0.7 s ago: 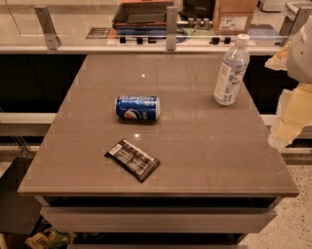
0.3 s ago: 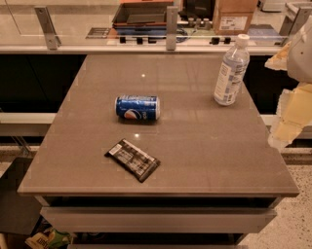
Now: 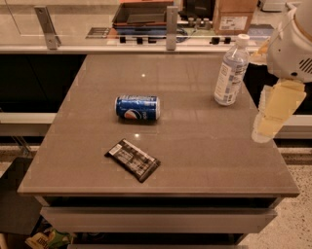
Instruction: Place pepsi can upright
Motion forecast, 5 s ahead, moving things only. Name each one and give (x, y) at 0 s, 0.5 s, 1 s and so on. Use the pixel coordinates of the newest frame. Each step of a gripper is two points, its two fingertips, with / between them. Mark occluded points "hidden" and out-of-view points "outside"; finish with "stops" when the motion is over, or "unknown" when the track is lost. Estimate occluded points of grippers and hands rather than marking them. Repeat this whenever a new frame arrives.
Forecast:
gripper with yellow fingers: (260, 139)/(250, 60) (228, 131)/(217, 57) (210, 128)/(201, 57) (199, 126)/(192, 59) (187, 124)/(184, 61) (168, 123)/(166, 62) (148, 122)/(149, 62) (141, 120)/(142, 62) (139, 119)/(141, 64) (134, 122)/(138, 68) (134, 124)/(138, 72)

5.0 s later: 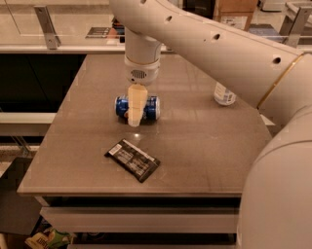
blue Pepsi can: (137, 108) (137, 108) (137, 108) (136, 109) (133, 102) (132, 89) (136, 70) (143, 73) (150, 76) (157, 82) (163, 94)
gripper with yellow fingers: (134, 124)/(138, 72) (133, 128)/(138, 76) (133, 129)/(137, 83) (134, 126)/(137, 97) (132, 117)/(135, 94) (131, 104)/(134, 81) (132, 87)/(135, 64) (137, 88)/(140, 66) (141, 90)/(145, 68) (146, 94)/(151, 73) (152, 105)/(157, 85)

